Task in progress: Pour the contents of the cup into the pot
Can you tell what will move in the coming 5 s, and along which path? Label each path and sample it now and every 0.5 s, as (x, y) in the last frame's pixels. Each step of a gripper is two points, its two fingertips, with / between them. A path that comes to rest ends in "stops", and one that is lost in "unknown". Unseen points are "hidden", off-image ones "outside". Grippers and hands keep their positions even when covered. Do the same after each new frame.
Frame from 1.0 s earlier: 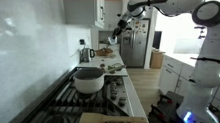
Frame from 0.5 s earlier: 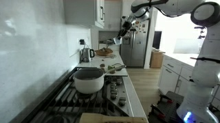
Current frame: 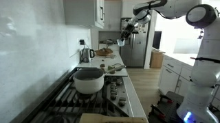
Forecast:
clear plastic cup: (121, 42) (121, 46) (120, 50) (119, 52) (117, 53) (114, 56) (111, 58) (108, 60) (108, 60) (107, 61) (106, 63)
gripper: (119, 41)/(122, 41) (120, 44)/(123, 45) (119, 49)/(121, 49) (117, 51)/(119, 51) (116, 52)/(118, 52) (113, 54)/(116, 54) (110, 57)/(112, 58) (106, 58)/(108, 58) (106, 58)/(108, 59) (106, 59)/(107, 60) (105, 60)/(107, 61)

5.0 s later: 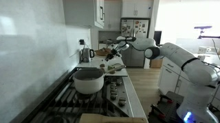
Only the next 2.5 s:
gripper: (105, 60)/(107, 61) (105, 59)/(107, 61) (105, 58)/(107, 60) (105, 57)/(107, 58) (107, 52)/(109, 53) (111, 49)/(114, 49)

